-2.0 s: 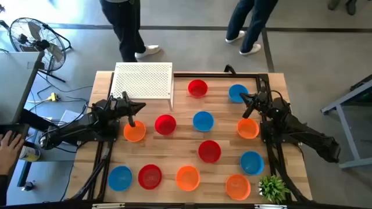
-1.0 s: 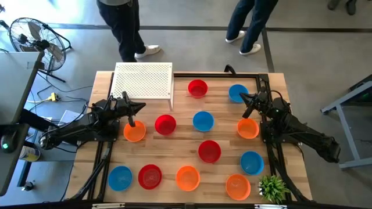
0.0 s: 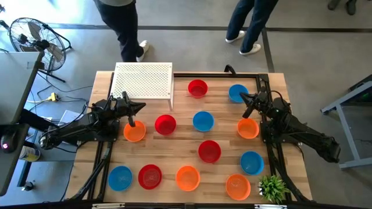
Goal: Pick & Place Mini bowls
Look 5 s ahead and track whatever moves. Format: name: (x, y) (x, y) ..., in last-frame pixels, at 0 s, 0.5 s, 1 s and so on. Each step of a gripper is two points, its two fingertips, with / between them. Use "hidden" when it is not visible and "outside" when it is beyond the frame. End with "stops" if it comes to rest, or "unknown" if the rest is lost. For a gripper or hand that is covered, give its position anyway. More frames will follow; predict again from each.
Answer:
blue mini bowl: (203, 121) (203, 121) (203, 121) (203, 121) (203, 121) (205, 123) (206, 126) (194, 119) (183, 123) (182, 124) (181, 126)
robot's left gripper: (146, 105)/(146, 105) (146, 104)/(146, 104) (146, 105)/(146, 106) (147, 106)/(147, 106) (146, 106)/(146, 106) (147, 106)/(147, 106) (148, 108)/(148, 108) (151, 114)/(151, 114) (161, 122)/(161, 122) (172, 128)/(171, 133) (177, 128)/(175, 134)
robot's right gripper: (240, 93)/(240, 93) (242, 94)/(242, 94) (226, 102)/(226, 102) (215, 118)/(215, 114) (214, 118)/(216, 114) (211, 119)/(213, 117) (210, 119)/(210, 118) (198, 110)/(198, 110) (186, 113)/(186, 113) (186, 113)/(186, 113) (184, 117)/(184, 117)

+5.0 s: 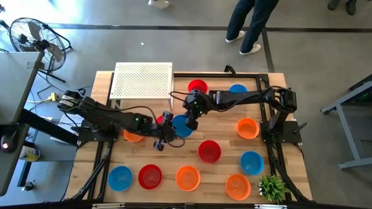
blue mini bowl: (181, 126) (178, 123) (170, 109) (156, 77) (152, 62) (152, 64) (149, 65) (137, 63) (129, 65) stops
robot's left gripper: (177, 128)/(175, 134) (173, 132)/(173, 132) (168, 120)/(168, 120) (158, 83)/(158, 83) (154, 71)/(154, 71) (156, 73)/(156, 73) (154, 74)/(154, 74) (142, 72)/(142, 72) (135, 72)/(135, 72) (132, 70)/(133, 72) (138, 68)/(139, 69)
robot's right gripper: (184, 117)/(184, 117) (183, 118)/(183, 117) (199, 116)/(199, 113) (205, 118)/(205, 118) (204, 117)/(204, 117) (204, 117)/(204, 117) (204, 120)/(204, 120) stops

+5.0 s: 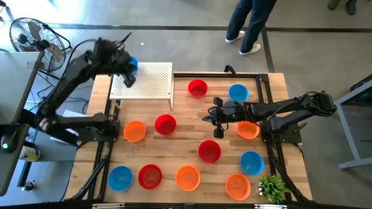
red mini bowl: (166, 125) (166, 125) (166, 125) (166, 125) (167, 125) (168, 125) (169, 125) (169, 125) (169, 125) (171, 124) (165, 109)
robot's left gripper: (138, 68)/(139, 69) (159, 99)/(159, 99) (163, 115)/(163, 115) (168, 127)/(168, 127) (169, 129)/(169, 134) (168, 132)/(169, 137) (173, 134)/(173, 134) (172, 135)/(172, 137) (171, 135)/(171, 138) (174, 135)/(174, 135) (174, 122)/(174, 122)
robot's right gripper: (202, 120)/(202, 119) (200, 116)/(200, 116) (198, 119)/(198, 119) (191, 125)/(191, 125) (198, 115)/(198, 115) (201, 113)/(201, 113) stops

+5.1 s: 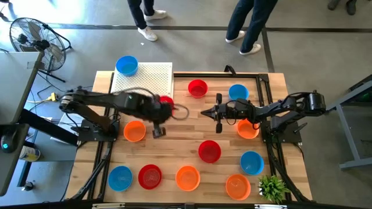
red mini bowl: (163, 106) (146, 85) (138, 84) stops
orange mini bowl: (248, 128) (248, 128) (248, 128) (248, 128) (248, 128) (248, 128) (248, 128) (248, 128) (247, 126) (224, 124) (188, 122)
robot's left gripper: (167, 116)/(167, 116) (152, 95)/(152, 95) (143, 93)/(143, 93) (143, 89)/(145, 92) (158, 86)/(159, 88) (173, 106)/(173, 107) (172, 108)/(172, 108) (172, 110)/(172, 110) stops
robot's right gripper: (201, 113)/(201, 113) (201, 113)/(201, 113) (201, 116)/(201, 116) (201, 116)/(201, 116) (201, 114)/(201, 114) (216, 112)/(216, 112) (240, 121)/(242, 119) (236, 130)/(240, 128) (236, 130)/(238, 130) (217, 122)/(217, 122) (188, 134)/(188, 134)

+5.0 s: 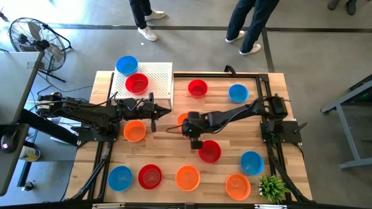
orange mini bowl: (188, 122) (185, 124) (185, 124) (185, 124) (185, 124) (185, 124) (186, 121) (189, 115) (175, 77) (159, 61) (154, 61)
robot's left gripper: (172, 111)/(172, 111) (172, 111)/(172, 111) (172, 112)/(172, 112) (175, 119)/(175, 119) (183, 129)/(182, 134) (184, 133)/(184, 138) (183, 135)/(183, 136) (191, 128)/(191, 128) (179, 85)/(179, 85) (162, 63)/(162, 63) (160, 70)/(160, 70)
robot's right gripper: (188, 134)/(188, 134) (187, 136)/(187, 134) (194, 126)/(194, 125) (207, 117)/(207, 117) (209, 119)/(209, 119) stops

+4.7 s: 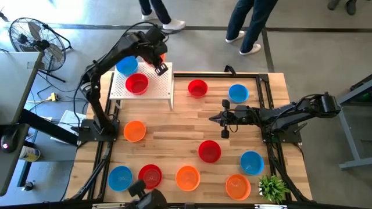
orange mini bowl: (154, 57) (153, 64) stops
robot's left gripper: (161, 64)/(161, 64) (160, 70)/(160, 70) (158, 72)/(159, 72) (159, 74)/(159, 74) (157, 72)/(159, 75) (156, 70)/(158, 73) (155, 66)/(157, 71) (177, 81)/(177, 81) (183, 97)/(184, 97) (184, 109)/(184, 109) (181, 114)/(181, 114)

